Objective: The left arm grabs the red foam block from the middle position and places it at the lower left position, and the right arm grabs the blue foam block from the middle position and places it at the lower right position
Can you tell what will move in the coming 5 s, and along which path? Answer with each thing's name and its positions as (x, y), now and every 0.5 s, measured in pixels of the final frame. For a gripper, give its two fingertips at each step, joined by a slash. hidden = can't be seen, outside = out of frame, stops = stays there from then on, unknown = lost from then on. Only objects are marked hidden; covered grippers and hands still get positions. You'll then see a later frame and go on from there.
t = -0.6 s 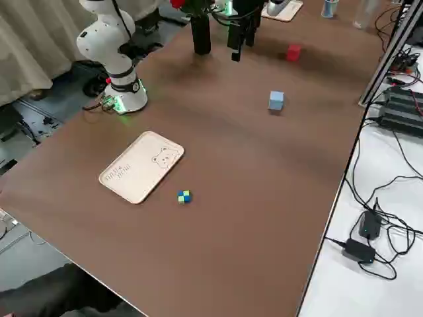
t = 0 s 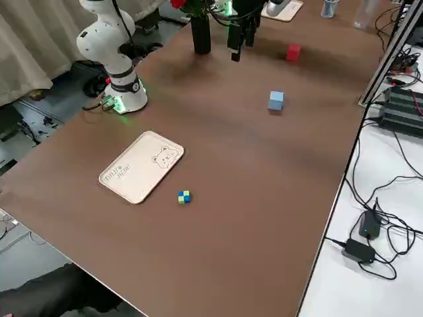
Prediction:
blue foam block: (276, 100) (276, 100) (276, 100) (276, 100) (276, 100) (276, 100) (276, 100) (278, 96) (276, 90) (264, 89) (223, 107)
robot's left gripper: outside outside (296, 32)/(299, 24) (297, 43)/(299, 35) (297, 49)/(298, 41) (294, 53)/(295, 45) (290, 57)/(291, 50) (298, 37)/(299, 30) (303, 7)/outside (295, 0)/outside (283, 2)/outside
robot's right gripper: (236, 60)/(248, 47) (245, 63)/(254, 50) (264, 69)/(267, 57) (280, 82)/(283, 69) (278, 98)/(281, 86) (276, 103)/(279, 91) (275, 106)/(277, 96) (273, 103)/(276, 96) (285, 87)/(289, 80) (264, 88)/(271, 80) (221, 99)/(232, 88)

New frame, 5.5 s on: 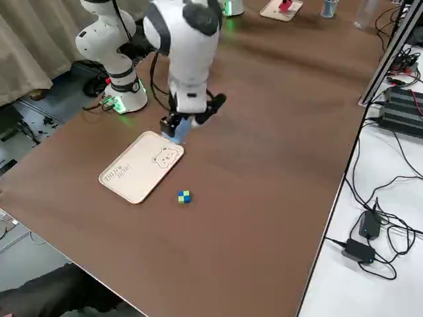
blue foam block: (176, 129) (157, 150) (140, 166) (135, 170) (132, 174) (130, 177) stops
robot's left gripper: (284, 2)/outside outside outside outside outside stops
robot's right gripper: (171, 134)/(182, 124) (145, 159)/(156, 148) (134, 172)/(143, 161) (130, 175)/(138, 164) (124, 182)/(133, 168) (128, 184)/(139, 166) (173, 156)/(178, 136) (238, 98)/(245, 84) (251, 65)/(263, 52) (238, 48)/(254, 35) (238, 47)/(254, 33)

